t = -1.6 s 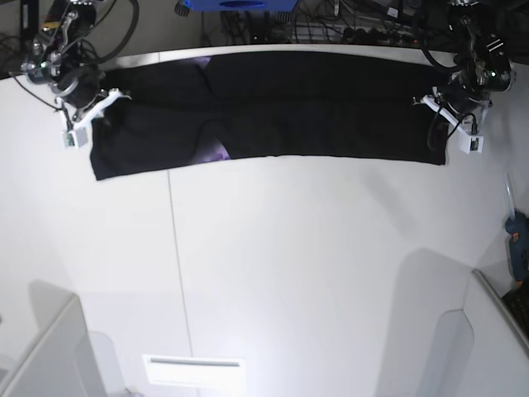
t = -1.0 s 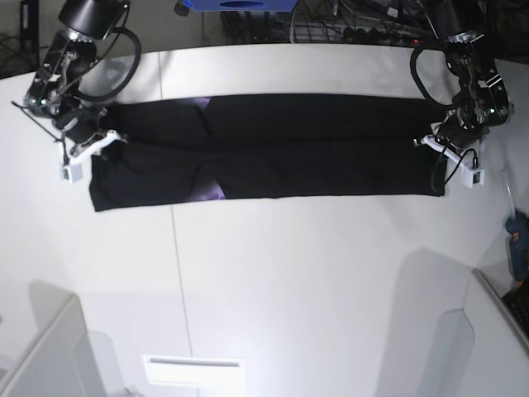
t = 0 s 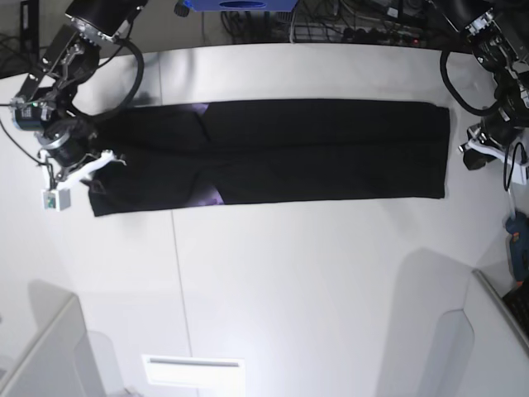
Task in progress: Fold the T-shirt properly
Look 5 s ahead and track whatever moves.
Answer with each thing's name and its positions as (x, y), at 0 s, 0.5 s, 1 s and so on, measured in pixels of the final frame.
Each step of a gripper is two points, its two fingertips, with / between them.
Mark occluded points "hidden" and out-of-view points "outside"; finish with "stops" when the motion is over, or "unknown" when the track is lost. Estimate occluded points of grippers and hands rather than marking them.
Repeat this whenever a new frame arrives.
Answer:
black T-shirt with sun print: (266, 154) (266, 154) (266, 154) (276, 154) (286, 154) (291, 154) (284, 153) (268, 154) (258, 154) (251, 155) (248, 155)
robot's left gripper: (467, 171)/(467, 171) (474, 147)/(450, 156) (459, 151)/(436, 160) (436, 159)/(432, 160) (449, 162)/(447, 163) (462, 164)/(460, 164) (440, 156)/(438, 156) (399, 159)/(397, 159) (358, 165)/(355, 165) (331, 168)/(328, 167) (320, 171)/(317, 171)
robot's right gripper: (102, 195)/(101, 195) (121, 183)/(121, 183) stops

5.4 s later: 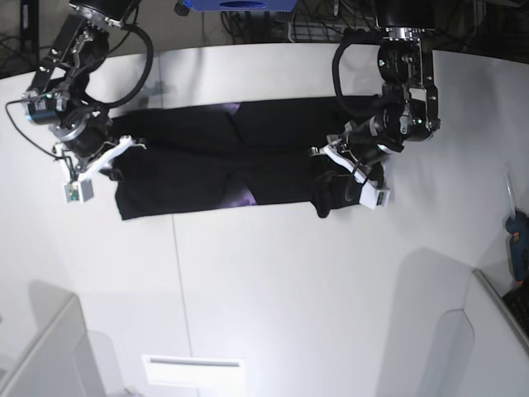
robot's left gripper: (316, 178)/(313, 178) (312, 176)/(309, 176) (304, 169)/(301, 169) (302, 169)/(299, 169) (302, 169)/(299, 169) (304, 175)/(289, 175) (277, 183)/(253, 179) (392, 160)/(392, 160) (439, 140)/(439, 140) (415, 133)/(415, 133) (389, 148)/(388, 148)
robot's right gripper: (121, 184)/(121, 184) (121, 184)/(121, 184) (121, 184)/(121, 184) (121, 184)/(121, 184) (121, 184)/(121, 184) (121, 184)/(121, 184) (121, 185)/(121, 185) (141, 191)/(115, 189) (137, 187)/(115, 180) (144, 178)/(122, 172) (145, 170)/(133, 167)

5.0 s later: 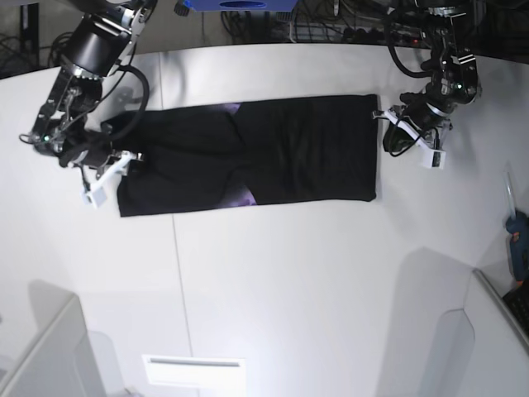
black T-shirt with sun print: (244, 155) (241, 156) (253, 156) (279, 154) (289, 153) (297, 152) stops
robot's left gripper: (389, 148)/(388, 148) (370, 164)/(370, 164) (355, 164)/(355, 164) (357, 161)/(357, 161) (358, 161)/(358, 161) (358, 159)/(357, 158) (348, 155)/(348, 155) (352, 153)/(352, 153) (402, 133)/(402, 133) (431, 113)/(431, 113) (439, 115)/(439, 115)
robot's right gripper: (145, 170)/(133, 167) (136, 175)/(133, 175) (171, 196)/(167, 197) (240, 177)/(236, 178) (280, 165)/(276, 166) (314, 167)/(310, 168) (320, 174)/(316, 176) (329, 165)/(325, 166) (326, 162)/(322, 163) (333, 158)/(315, 162) (370, 141)/(351, 152)

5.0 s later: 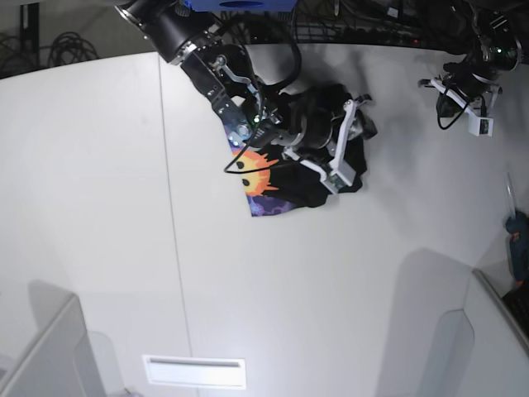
robot's left gripper: (439, 115)/(439, 115) (484, 108)/(483, 108) (481, 103)/(481, 103) (482, 103)/(482, 103) (483, 104)/(482, 104) (478, 107)/(478, 107) (394, 135)/(394, 135) (397, 128)/(365, 126) (369, 144)/(336, 148) (339, 147)/(324, 149) (335, 146)/(329, 146)
robot's right gripper: (370, 141)/(351, 152) (328, 179)/(328, 179) (268, 185)/(268, 185) (311, 182)/(311, 182) (383, 152)/(383, 152) (320, 172)/(320, 172) (276, 186)/(276, 186) (250, 186)/(250, 186) (250, 183)/(250, 183) (227, 184)/(227, 184) (181, 178)/(181, 178)

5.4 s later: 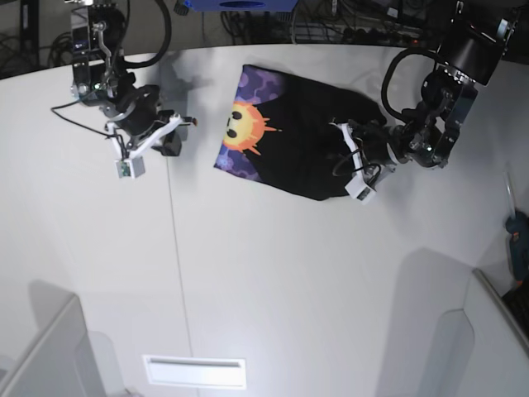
black T-shirt with sun print: (299, 133) (288, 136) (291, 145) (288, 153) (288, 154) (288, 154) (287, 155) (289, 158) (290, 158) (293, 155) (295, 151)
robot's left gripper: (329, 152)/(323, 148) (312, 166)/(308, 159) (295, 180)/(295, 172) (281, 184)/(283, 175) (282, 183)/(283, 174) (282, 181)/(283, 173) (282, 206)/(284, 172) (271, 259)/(273, 220) (298, 196)/(298, 196) (317, 114)/(317, 113) (323, 126)/(323, 125)
robot's right gripper: (174, 160)/(173, 160) (146, 146)/(146, 146) (152, 136)/(151, 136) (153, 135)/(153, 135) (152, 137)/(152, 137) (152, 137)/(152, 137) (154, 135)/(154, 135) (154, 135)/(154, 135) (158, 142)/(158, 142) (228, 149)/(228, 149) (252, 120)/(252, 120)

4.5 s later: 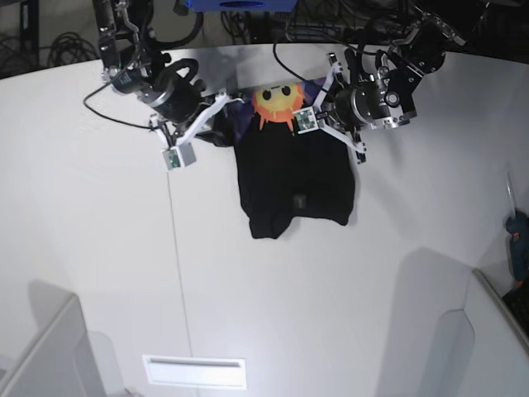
black T-shirt with sun print: (293, 155) (295, 151) (292, 146) stops
robot's left gripper: (317, 114)/(317, 113) (323, 126)/(323, 125) (325, 128)/(325, 127) (327, 111)/(327, 110) (348, 96)/(348, 95) (383, 43)/(383, 43) (382, 36)/(382, 35) outside outside outside outside
robot's right gripper: (228, 149)/(228, 149) (252, 120)/(252, 120) (253, 108)/(253, 108) (233, 106)/(233, 106) (221, 83)/(221, 83) (190, 45)/(190, 45) (152, 44)/(152, 44) (151, 1)/(151, 1) outside outside outside

